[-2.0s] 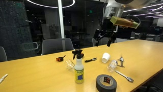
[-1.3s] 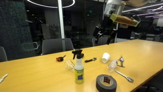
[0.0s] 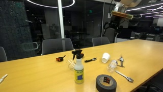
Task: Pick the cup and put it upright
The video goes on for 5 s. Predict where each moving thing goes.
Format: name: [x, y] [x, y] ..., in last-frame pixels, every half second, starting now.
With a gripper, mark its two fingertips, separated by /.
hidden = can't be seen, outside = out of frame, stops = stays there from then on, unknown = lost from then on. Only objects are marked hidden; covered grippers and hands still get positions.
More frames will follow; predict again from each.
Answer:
white cup: [106, 58] [106, 58] [106, 58] [106, 58] [106, 58] [106, 58] [106, 58] [105, 58] [105, 57] [107, 56] [111, 51]
clear plastic cup: [72, 64] [74, 64] [75, 64] [76, 64] [76, 64] [76, 64] [74, 64] [73, 64] [71, 65] stops
gripper: [115, 37]/[105, 34] [116, 44]/[107, 42] [120, 48]/[113, 47] [116, 50]/[110, 49] [114, 52]/[108, 51] [113, 55]/[107, 54] [112, 57]/[106, 56] [110, 58]/[107, 58] [109, 58]/[108, 58] [111, 57]/[110, 57] [115, 50]/[115, 50]

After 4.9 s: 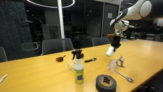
white cup: [111, 51] [112, 51] [112, 54] [115, 54] [116, 54] stops
clear plastic cup: [71, 65] [72, 64] [73, 64] [74, 64] [74, 64] [73, 64] stops
gripper: [114, 52]/[114, 52] [115, 50]/[115, 50] [115, 53]/[115, 53] [118, 52]/[118, 52] [118, 53]/[118, 53] [119, 53]/[119, 53] [120, 54]/[118, 53] [120, 54]/[117, 51] [121, 52]/[118, 49] [122, 47]/[119, 44] [127, 40]/[122, 37]

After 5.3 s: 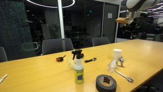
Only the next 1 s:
gripper: [133, 39]/[125, 36] [144, 45]/[131, 42] [144, 46]/[131, 42]

